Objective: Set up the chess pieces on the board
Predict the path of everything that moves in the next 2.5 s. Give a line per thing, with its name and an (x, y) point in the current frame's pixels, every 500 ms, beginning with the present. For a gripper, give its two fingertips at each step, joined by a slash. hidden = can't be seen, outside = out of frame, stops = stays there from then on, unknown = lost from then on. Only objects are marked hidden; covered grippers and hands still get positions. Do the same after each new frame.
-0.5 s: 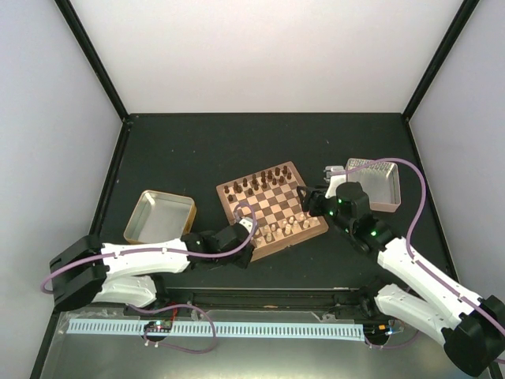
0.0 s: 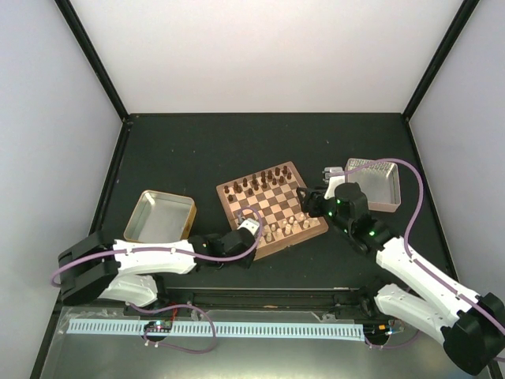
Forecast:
robot's left gripper: (250, 244)/(254, 247) (249, 243)/(253, 245) (249, 242)/(254, 245) (244, 237)/(255, 243) (212, 211)/(237, 219) (158, 194)/(188, 199)
robot's right gripper: (298, 189)/(316, 188) (296, 190)/(314, 189) (296, 191)/(314, 189) (299, 189)/(317, 188) (319, 194)/(340, 193) (362, 197)/(392, 202)

